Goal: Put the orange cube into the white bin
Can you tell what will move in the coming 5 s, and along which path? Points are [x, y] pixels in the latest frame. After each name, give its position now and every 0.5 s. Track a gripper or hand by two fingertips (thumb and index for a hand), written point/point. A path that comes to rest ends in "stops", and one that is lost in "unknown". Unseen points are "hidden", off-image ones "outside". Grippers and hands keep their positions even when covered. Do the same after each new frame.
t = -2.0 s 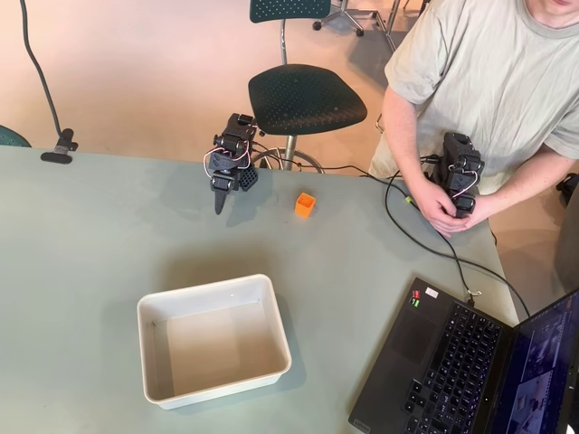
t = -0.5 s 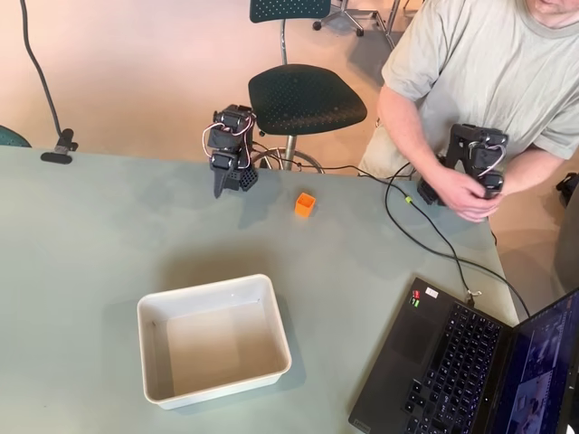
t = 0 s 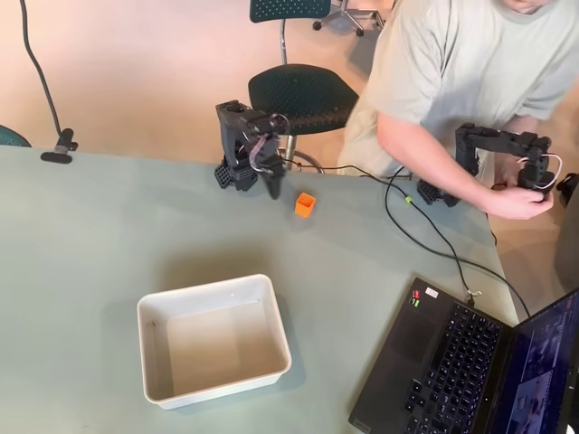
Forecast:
orange cube: [305, 204] [305, 204] [305, 204] [305, 204] [305, 204] [305, 204] [305, 204] [303, 204] [304, 204] [299, 209] [277, 218]
black robot gripper: [276, 199]/[273, 196] [304, 178]/[299, 177] [318, 185]/[297, 177] [319, 198]/[294, 185] [318, 209]/[293, 193] [316, 212]/[291, 195] [319, 212]/[294, 197] [314, 212]/[294, 198] [314, 209]/[299, 199] [308, 213]/[296, 204] [284, 220]/[278, 214]
hand on the left: [542, 196]/[553, 202] [547, 178]/[557, 183] [545, 186]/[557, 188] [540, 198]/[552, 198] [536, 206]/[547, 207] [536, 207]/[547, 209] [535, 209]/[546, 211] [534, 208]/[543, 211] [539, 206]/[546, 210] [549, 209]/[560, 213] [552, 212]/[572, 217]
hand on the right: [519, 177]/[505, 187] [516, 171]/[500, 176] [507, 176]/[492, 178] [504, 185]/[489, 185] [503, 193]/[489, 192] [503, 195]/[488, 194] [502, 196]/[488, 195] [505, 196]/[491, 195] [513, 194]/[499, 196] [528, 196]/[513, 201] [546, 199]/[531, 208]

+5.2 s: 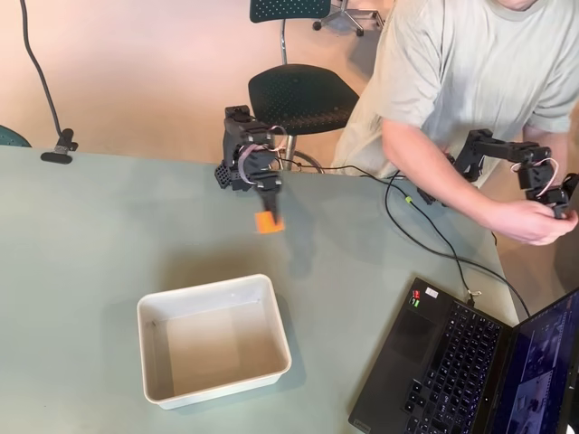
orange cube: [269, 222] [242, 252] [203, 275] [181, 289] [170, 322] stops
black robot gripper: [275, 223]/[271, 218] [247, 255]/[246, 246] [206, 276]/[209, 269] [183, 290]/[188, 284] [189, 298]/[187, 286] [196, 272]/[193, 256] [207, 252]/[205, 238] [219, 236]/[218, 227] [231, 219]/[232, 215] [229, 220]/[230, 216] [223, 224]/[224, 221]
hand on the left: [554, 213]/[576, 219] [546, 244]/[569, 253] [522, 266]/[545, 279] [509, 279]/[535, 294] [515, 276]/[542, 295] [535, 235]/[556, 246] [524, 221]/[542, 230] [504, 217]/[521, 227] [485, 212]/[499, 223] [474, 214]/[488, 224] [464, 218]/[479, 227]
hand on the right: [554, 201]/[538, 211] [548, 242]/[534, 263] [532, 269]/[517, 294] [524, 285]/[507, 313] [524, 289]/[508, 315] [536, 242]/[519, 269] [525, 222]/[509, 246] [508, 212]/[494, 232] [491, 203]/[478, 218] [482, 205]/[471, 220] [476, 211]/[467, 225]

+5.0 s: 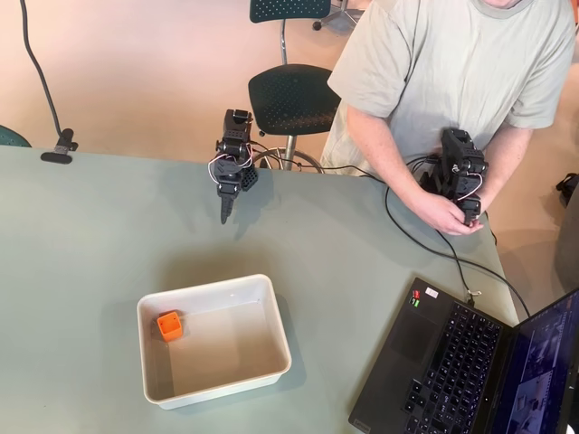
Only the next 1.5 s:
hand on the left: [464, 218]/[479, 227] [461, 217]/[477, 226] [448, 212]/[460, 223] [430, 203]/[438, 212]

